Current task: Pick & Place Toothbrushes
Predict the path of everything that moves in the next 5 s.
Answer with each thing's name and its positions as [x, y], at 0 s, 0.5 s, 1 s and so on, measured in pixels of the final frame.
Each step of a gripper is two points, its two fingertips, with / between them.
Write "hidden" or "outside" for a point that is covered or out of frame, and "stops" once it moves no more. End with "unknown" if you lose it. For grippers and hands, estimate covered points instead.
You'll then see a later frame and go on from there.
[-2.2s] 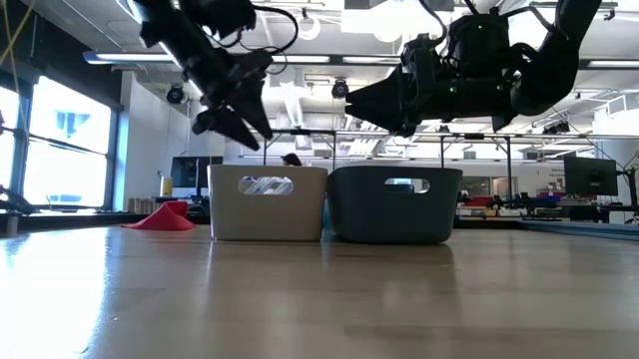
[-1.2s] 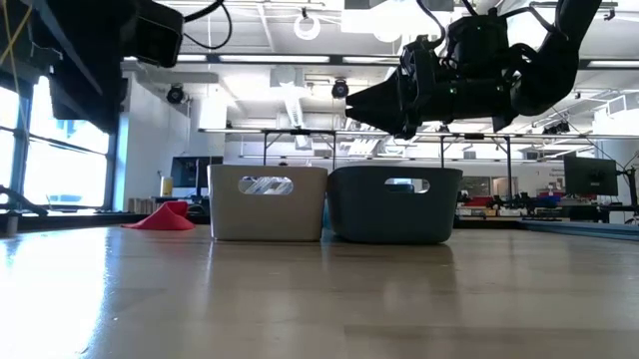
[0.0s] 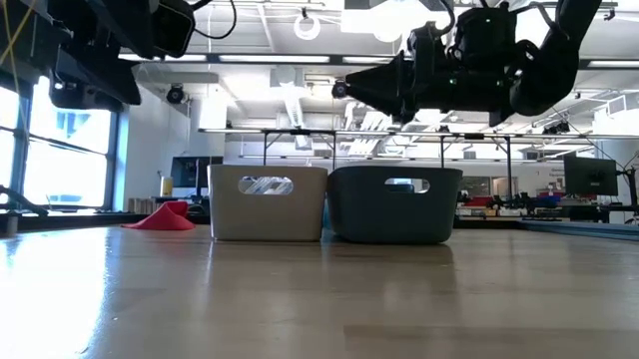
robot's left gripper: [137, 103]/[150, 62] outside/[10, 146] outside outside outside outside outside outside/[32, 215] outside outside outside
robot's right gripper: [347, 80]/[346, 91] [349, 59]/[349, 70] [350, 63]/[350, 73] stops

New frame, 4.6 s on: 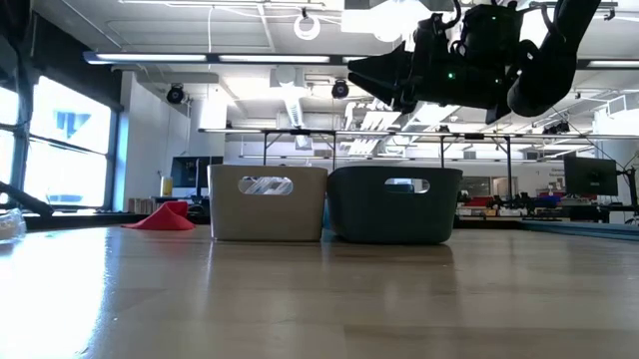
wrapped orange toothbrush: [4, 229] [4, 229] [4, 229] [4, 229] [4, 229] [7, 229] [9, 229] [56, 239] [126, 243] stops
robot's left gripper: outside outside outside outside outside outside outside outside [118, 245]/[119, 244] [29, 194]/[30, 193] outside

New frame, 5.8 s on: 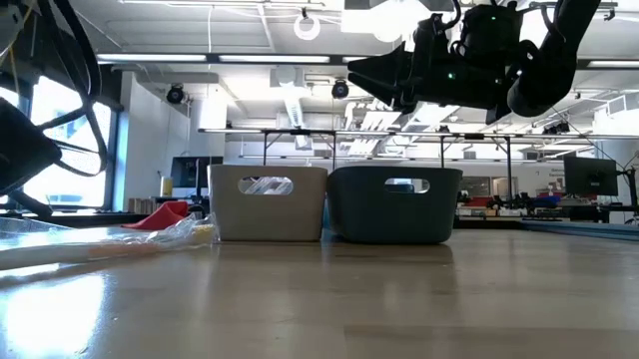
wrapped orange toothbrush: [128, 243] [128, 243] [128, 243] [128, 243] [128, 243] [128, 243] [128, 243] [128, 244] [132, 245] [148, 249] [151, 250]
wrapped green toothbrush: hidden hidden hidden hidden hidden hidden hidden hidden [17, 242] [39, 255] [43, 251]
robot's left gripper: outside outside outside outside outside outside outside outside outside [46, 267]/[46, 266] outside

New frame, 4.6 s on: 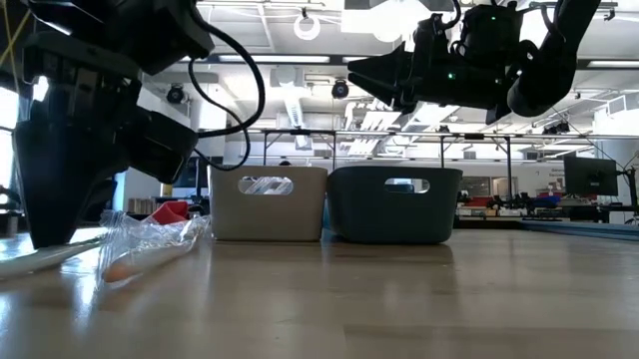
wrapped green toothbrush: [44, 257] [43, 250] [42, 243] stops
robot's left gripper: [43, 266]/[43, 265] outside [13, 220]/[12, 219] [146, 164]/[146, 164] [167, 140]/[166, 140] [178, 49]/[177, 49] [166, 67]/[166, 67] [163, 75]/[162, 75] [162, 77]/[162, 77] [158, 81]/[158, 81] [141, 63]/[141, 63]
robot's right gripper: [349, 66]/[350, 77] [349, 66]/[350, 77] [349, 68]/[350, 78] [348, 73]/[351, 82] [348, 73]/[351, 83] [348, 75]/[350, 85] [348, 88]/[353, 97] [347, 107]/[354, 117] [346, 108]/[351, 119] [344, 103]/[349, 116] [327, 91]/[333, 103]

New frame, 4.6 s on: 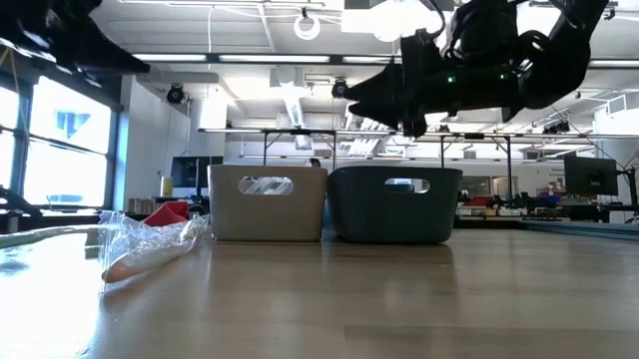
robot's left gripper: [152, 73]/[152, 73] [139, 65]/[139, 65] [135, 61]/[135, 61] [132, 58]/[132, 58] [146, 69]/[146, 69] [155, 93]/[155, 93] [112, 164]/[112, 164] [85, 170]/[85, 170] [74, 192]/[79, 188] [67, 232]/[83, 230] [60, 259]/[75, 261]
robot's right gripper: [344, 96]/[349, 110] [321, 95]/[328, 107] [315, 91]/[323, 101] [327, 114]/[331, 118] [330, 98]/[330, 98] [350, 77]/[350, 78] [355, 94]/[356, 94] [359, 114]/[359, 114] stops

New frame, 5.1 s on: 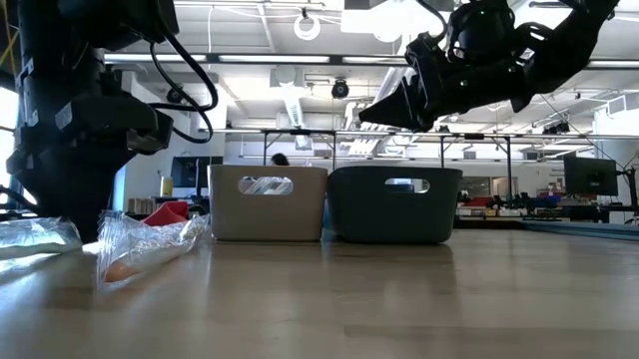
wrapped green toothbrush: [36, 240] [49, 218] [103, 142] [194, 69] [279, 48] [304, 55] [320, 52] [330, 51] [332, 57] stops
robot's left gripper: [59, 259]/[74, 260] [57, 247]/[60, 248] [136, 143]/[136, 143] [252, 19]/[252, 19] [302, 6]/[303, 6] [328, 8]/[328, 7] outside [347, 6]/[347, 6] [348, 5]/[348, 5] [348, 9]/[348, 8] [347, 14]/[347, 12]
robot's right gripper: [360, 117]/[360, 117] [360, 117]/[360, 117] [360, 119]/[361, 119] [360, 117]/[360, 117] [355, 87]/[355, 87] [353, 74]/[353, 80] [353, 45]/[351, 60] [324, 57]/[325, 71] [322, 57]/[322, 70] [322, 63]/[322, 67] [322, 66]/[322, 69]

